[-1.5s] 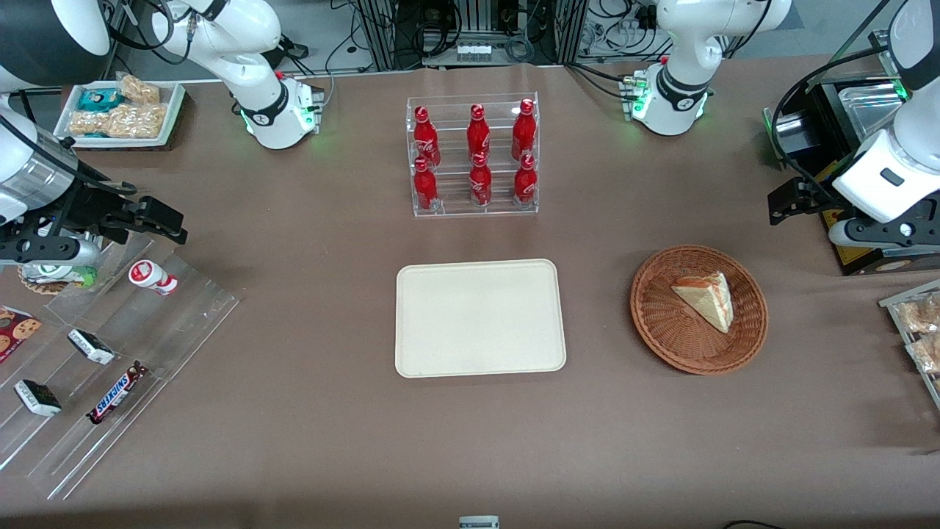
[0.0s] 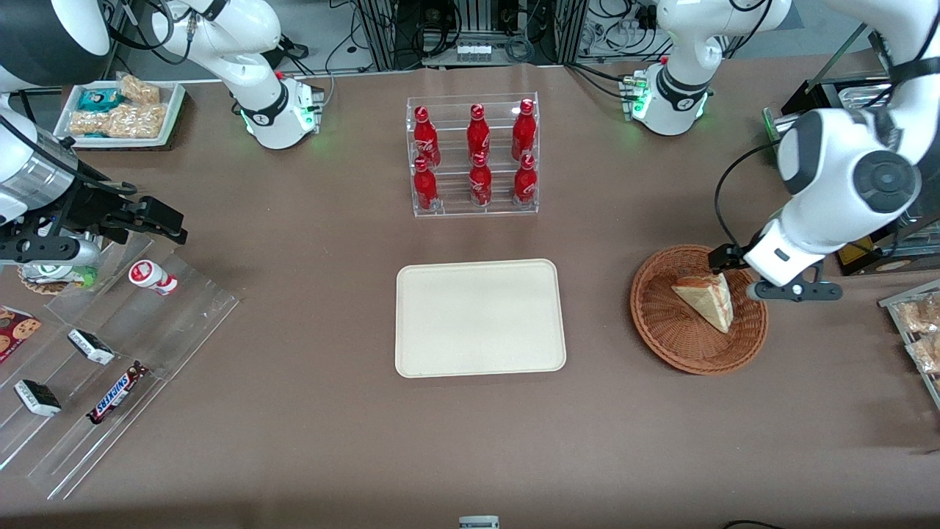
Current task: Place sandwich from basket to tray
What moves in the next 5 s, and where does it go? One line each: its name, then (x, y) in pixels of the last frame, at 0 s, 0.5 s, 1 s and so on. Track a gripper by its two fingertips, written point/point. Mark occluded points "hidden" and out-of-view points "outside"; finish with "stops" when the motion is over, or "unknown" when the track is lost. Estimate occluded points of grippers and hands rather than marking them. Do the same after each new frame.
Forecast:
triangular sandwich: (707, 300) (707, 300) (708, 302) (707, 305) (656, 311) (537, 317) (485, 315) (476, 316) stops
gripper: (717, 271)/(765, 271) (703, 286)/(739, 268) (699, 302)/(721, 273) (709, 298)/(715, 290) (658, 300)/(663, 296) (531, 300)/(538, 299) (481, 297)/(487, 296) (473, 301)/(481, 300) (464, 305)/(501, 299) (545, 306)/(593, 291) (652, 298)/(700, 285)

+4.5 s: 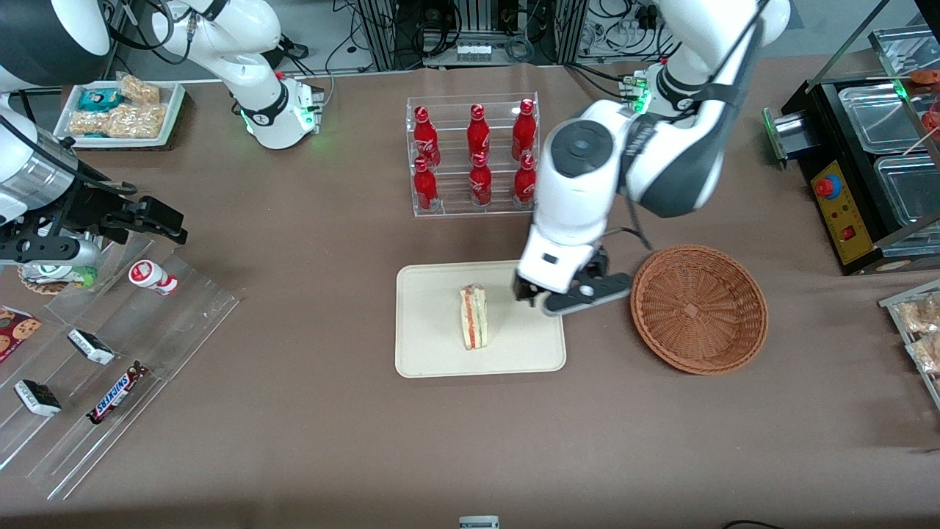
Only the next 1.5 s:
gripper: (536, 305)/(584, 290) (643, 302)/(691, 288) (723, 263)/(775, 254) (784, 210)/(845, 212)

